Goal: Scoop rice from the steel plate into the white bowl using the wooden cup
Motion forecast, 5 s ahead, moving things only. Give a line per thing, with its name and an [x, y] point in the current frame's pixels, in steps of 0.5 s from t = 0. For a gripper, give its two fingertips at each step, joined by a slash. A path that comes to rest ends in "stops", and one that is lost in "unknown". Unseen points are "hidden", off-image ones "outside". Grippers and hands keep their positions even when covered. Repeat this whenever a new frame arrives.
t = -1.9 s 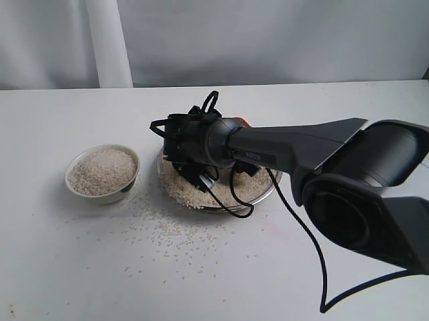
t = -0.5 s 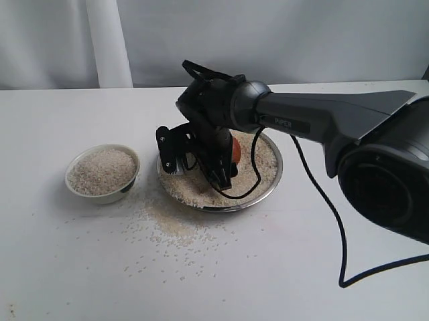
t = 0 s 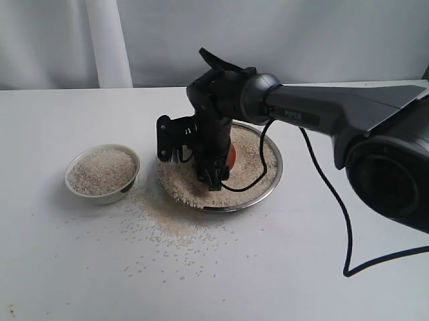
wooden cup: [212, 156] [208, 154] [205, 153] [201, 152] [196, 138] [168, 116] [135, 112] hidden hidden hidden [121, 126]
robot's right gripper: [210, 185]/[206, 151] [200, 186]/[205, 154] [197, 186]/[204, 155] [190, 175]/[199, 144] [186, 158]/[196, 125] [155, 136]/[169, 104] [105, 136]/[116, 95] [126, 152]/[125, 109] [134, 155]/[123, 114] [137, 151]/[116, 113] [127, 143]/[101, 105]

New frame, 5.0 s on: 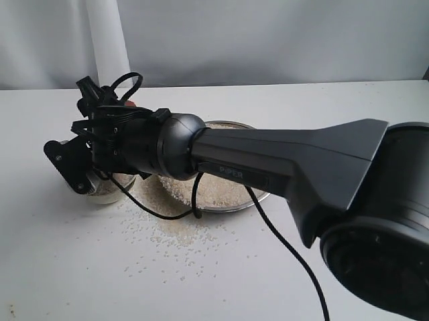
wooden cup: [121, 126] [123, 125] [119, 110] [127, 109] [134, 93] [189, 43] [260, 62] [341, 112] [339, 125] [330, 155] [316, 167]
robot's right gripper: [127, 143]/[101, 105] [129, 140]/[98, 108] [123, 126]/[87, 95] [143, 124]/[105, 97] [131, 122]/[103, 82] [165, 61]/[183, 12] [234, 73]/[262, 31] [314, 131]/[356, 107] [305, 119]/[349, 102] [302, 164]/[338, 146] [289, 170]/[317, 150]

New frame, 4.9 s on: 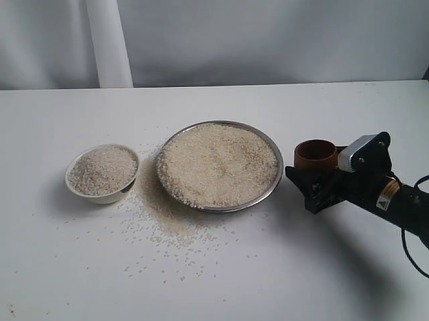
wooden cup: [316, 166] [317, 169] [318, 172] [322, 175] stops
robot's right gripper: [289, 170]/[317, 150] [289, 174]/[317, 155] [290, 175]/[318, 156] [292, 170]/[324, 152] [292, 165]/[323, 144] [304, 128]/[342, 105] [326, 92]/[352, 72] [387, 37]/[387, 37] [397, 29]/[397, 29] outside outside

